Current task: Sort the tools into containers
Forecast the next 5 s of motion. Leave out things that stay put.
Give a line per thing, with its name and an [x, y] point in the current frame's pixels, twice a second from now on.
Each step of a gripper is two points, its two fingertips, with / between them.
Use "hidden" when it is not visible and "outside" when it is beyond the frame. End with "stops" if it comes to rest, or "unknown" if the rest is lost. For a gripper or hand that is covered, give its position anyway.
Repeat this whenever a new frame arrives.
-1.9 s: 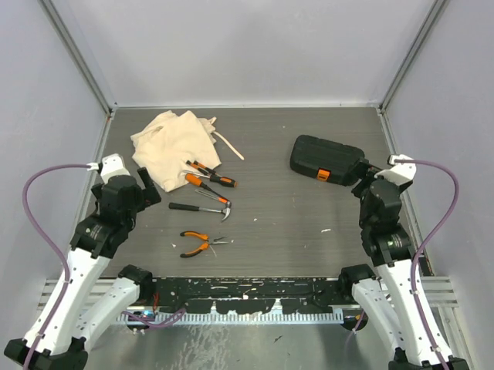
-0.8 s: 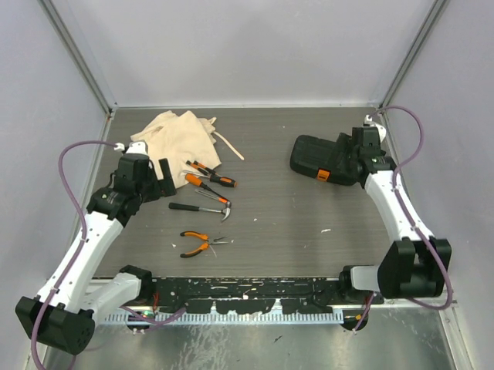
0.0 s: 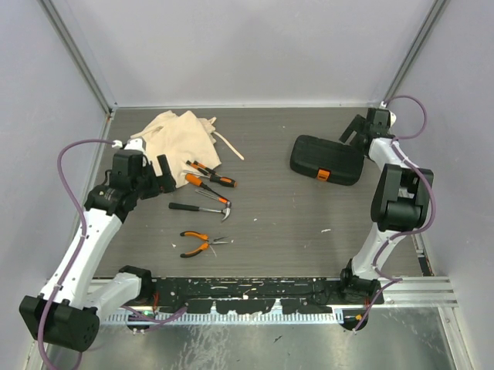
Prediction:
black tool case with orange latch: [326, 160] [326, 160] [323, 166] [307, 185] [290, 194] [287, 195] [286, 195] [286, 195] [288, 195] stops
robot's left gripper: [146, 188]/[174, 181] [145, 188]/[171, 178] [146, 188]/[170, 179] [149, 189]/[173, 180] [154, 187]/[178, 179] [192, 188]/[216, 183] [216, 196]/[238, 189] [213, 201]/[234, 194] [224, 199]/[244, 190] [236, 197]/[254, 187] [238, 196]/[255, 186]
robot's right gripper: [344, 141]/[365, 154] [337, 134]/[357, 144] [331, 144]/[351, 154] [311, 172]/[333, 181] [298, 191]/[318, 200] [295, 188]/[316, 195] [289, 183]/[312, 187] [284, 188]/[308, 188] [290, 186]/[310, 191] [296, 185]/[315, 193] [297, 186]/[323, 188]

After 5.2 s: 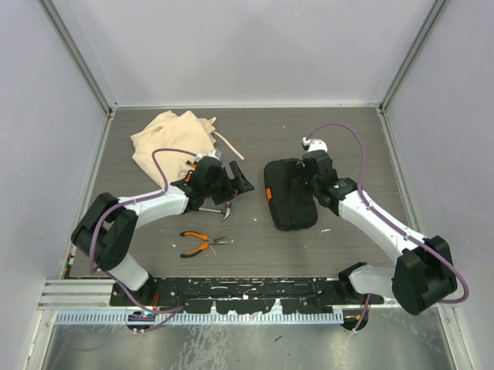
black tool case with orange latch: [290, 194] [290, 194] [290, 194] [296, 193] [301, 193] [300, 192] [296, 191] [290, 190] stops
robot's left gripper: [234, 196]/[252, 187] [221, 201]/[240, 193] [220, 201]/[240, 193] [224, 203]/[244, 195] [237, 197]/[255, 188] [239, 198]/[257, 190] [239, 199]/[257, 190] [241, 198]/[258, 189] [254, 196]/[270, 187] [267, 196]/[281, 186] [268, 195]/[280, 187]
robot's right gripper: [287, 184]/[313, 183] [272, 189]/[298, 183] [273, 190]/[299, 185] [281, 183]/[306, 182] [293, 183]/[319, 184] [308, 186]/[329, 192] [307, 185]/[317, 190] [306, 185]/[312, 190] stops

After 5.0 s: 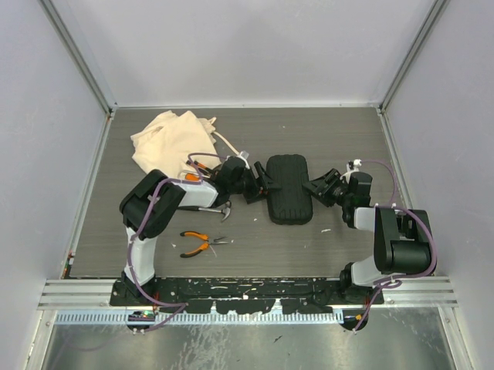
robot's left gripper: [268, 195]/[280, 187] [266, 192]/[278, 185] [273, 176]/[285, 168] [287, 176]/[299, 170] [290, 177]/[302, 171] [295, 182]/[308, 177] [298, 183]/[310, 178] [302, 186]/[314, 182] [303, 187]/[315, 183] [288, 175]/[304, 176] [267, 177]/[284, 179]
robot's right gripper: [304, 186]/[310, 193] [304, 187]/[309, 192] [305, 190]/[311, 197] [301, 197]/[308, 205] [313, 196]/[324, 207] [311, 189]/[324, 202] [312, 156]/[325, 172] [298, 147]/[313, 162] [293, 153]/[310, 166] stops

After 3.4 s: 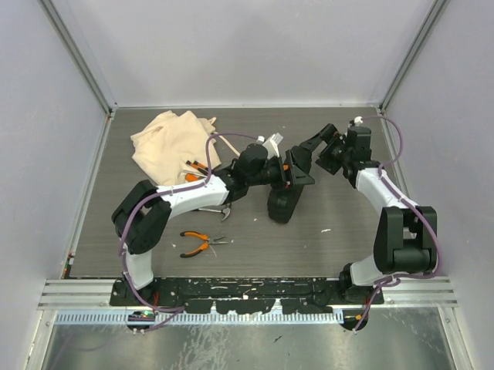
robot's left gripper: [301, 186]/[314, 181] [303, 187]/[315, 183] [292, 181]/[308, 180] [267, 175]/[284, 177] [272, 174]/[288, 174] [277, 170]/[290, 170] [282, 167]/[290, 167] [284, 167]/[289, 167] [286, 167]/[291, 168] [273, 171]/[292, 175] [277, 167]/[297, 169]
robot's right gripper: [301, 145]/[316, 161] [293, 153]/[310, 166] stops

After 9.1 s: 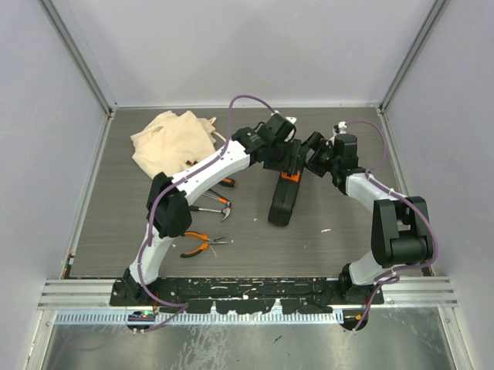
black tool case with orange latch: [287, 183] [288, 184] [289, 184] [289, 184] [289, 184] [290, 185] [290, 186] [290, 187] [290, 188] [282, 192] [272, 196]
robot's left gripper: [283, 170]/[297, 173] [283, 172]/[299, 175] [284, 172]/[301, 176] [284, 172]/[299, 176] [285, 171]/[297, 175] [283, 170]/[295, 175] [270, 172]/[297, 180] [278, 189]/[304, 199] [277, 195]/[296, 204] [262, 193]/[280, 204] [255, 198]/[269, 213]
robot's right gripper: [289, 153]/[303, 164] [289, 153]/[303, 164] [289, 153]/[303, 165] [289, 154]/[303, 165] [289, 154]/[303, 165] [289, 154]/[303, 165] [290, 154]/[304, 165] [290, 154]/[304, 165] [293, 155]/[307, 167] [298, 164]/[315, 178] [306, 166]/[326, 173]

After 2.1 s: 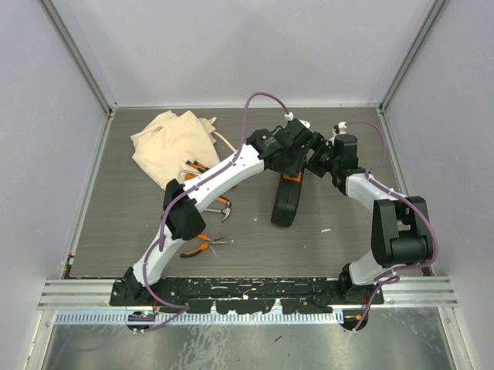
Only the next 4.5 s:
black tool case with orange latch: [289, 184] [290, 185] [290, 186] [290, 187] [289, 188] [280, 193] [271, 197] [267, 207] [265, 210] [264, 210]
robot's left gripper: [285, 171]/[296, 175] [280, 169]/[297, 175] [272, 177]/[299, 186] [277, 190]/[302, 201] [276, 195]/[295, 204] [259, 194]/[276, 206] [253, 200]/[267, 215] [246, 208]/[258, 224] [244, 211]/[255, 227] [244, 212]/[255, 228]
robot's right gripper: [289, 154]/[303, 165] [289, 154]/[303, 165] [290, 154]/[304, 165] [290, 154]/[304, 165] [293, 156]/[308, 168] [300, 165]/[318, 179] [302, 168]/[323, 171] [286, 185]/[295, 160] [282, 202]/[277, 177] [278, 207]/[270, 182]

